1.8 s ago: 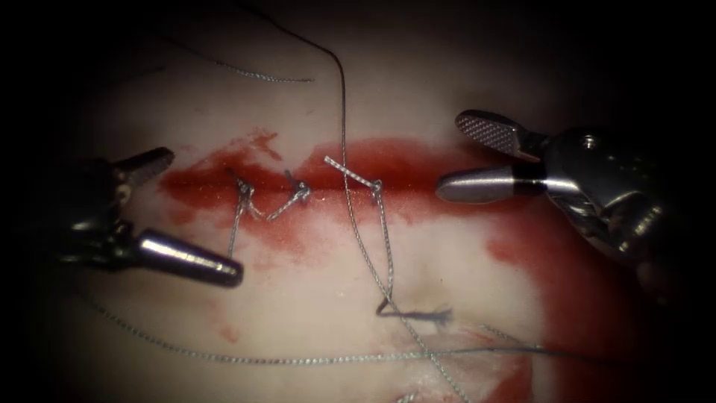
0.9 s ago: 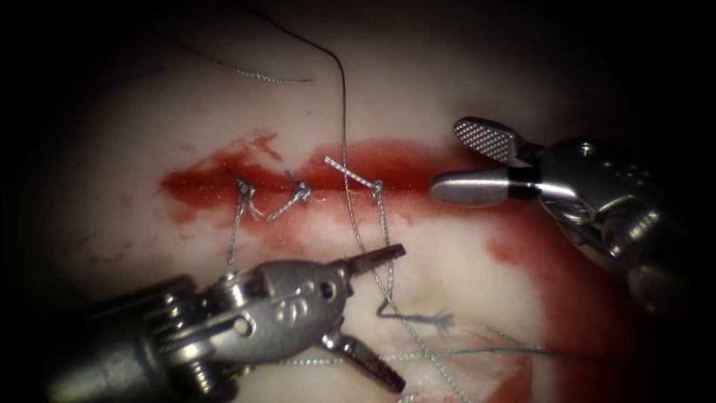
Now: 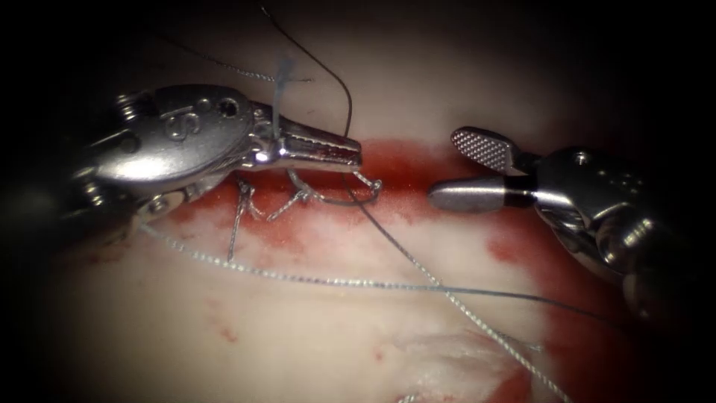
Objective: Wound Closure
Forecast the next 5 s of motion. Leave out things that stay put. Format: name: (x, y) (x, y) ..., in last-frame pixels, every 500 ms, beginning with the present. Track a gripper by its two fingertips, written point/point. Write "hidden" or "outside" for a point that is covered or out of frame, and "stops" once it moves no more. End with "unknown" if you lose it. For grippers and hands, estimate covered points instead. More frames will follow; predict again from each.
frayed suture tail: (281, 141) (285, 162) (289, 183) (292, 199) (292, 198) (290, 192) (280, 164) (271, 137) (274, 107) (296, 72) (317, 61)
long braided suture thread: (364, 208) (357, 206) (351, 203) (346, 201) (347, 201) (358, 198) (411, 183) (464, 168) (496, 159) stops
curved grey-green suture strand: (364, 283) (356, 304) (348, 324) (340, 342) (335, 348) (329, 354) (323, 357) (317, 360) stops
left gripper: (361, 149)/(360, 163) (361, 164)/(359, 177) (360, 180)/(359, 191) (359, 193)/(358, 203) (359, 193)/(358, 203) (358, 188)/(357, 199) (352, 167)/(352, 179) (347, 146)/(347, 159) (353, 116)/(355, 129) (378, 72)/(381, 85) (397, 59)/(400, 73)
right gripper: (452, 137)/(428, 195) (438, 172)/(404, 222) (423, 207)/(380, 249) (408, 238)/(361, 271) (387, 254)/(364, 272) (383, 254)/(376, 263) (448, 189)/(430, 215) (512, 125)/(483, 168) (502, 102)/(472, 162) (379, 141)/(366, 216) (328, 135)/(314, 212)

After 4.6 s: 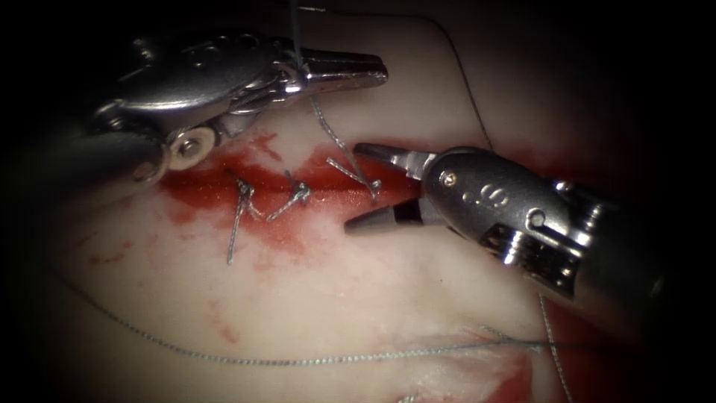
frayed suture tail: (301, 65) (321, 60) (313, 61) (305, 62) (256, 108) (145, 221) (162, 299) (168, 322) stops
left gripper: (383, 63)/(386, 76) (401, 58)/(404, 73) (393, 59)/(397, 74) (386, 60)/(389, 74) (331, 99)/(333, 113) (204, 195)/(204, 209) (136, 122)/(120, 275) (130, 81)/(124, 268) (144, 82)/(133, 281) (146, 81)/(135, 283) (154, 84)/(143, 287)
right gripper: (355, 149)/(345, 227) (321, 132)/(307, 208) (313, 135)/(301, 187) (305, 137)/(296, 165) (340, 114)/(324, 142) (440, 53)/(402, 116) (432, 60)/(394, 123) (428, 66)/(389, 132) (421, 68)/(380, 135) (416, 71)/(376, 137) (415, 71)/(374, 137)

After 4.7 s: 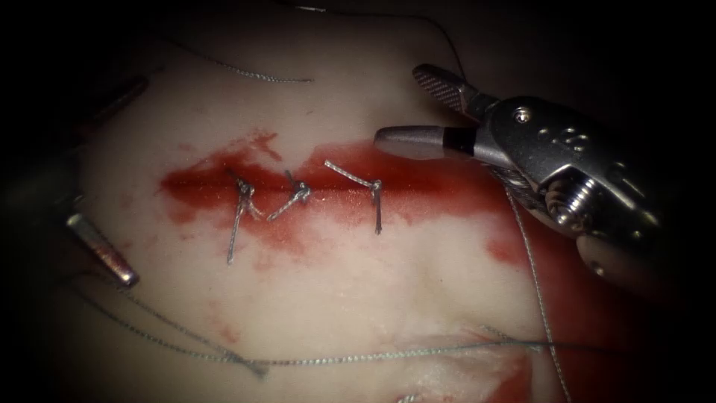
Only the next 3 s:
left gripper: (147, 81)/(135, 283) (159, 86)/(149, 289) (172, 92)/(162, 295) (185, 97)/(176, 301) (185, 99)/(175, 303) stops

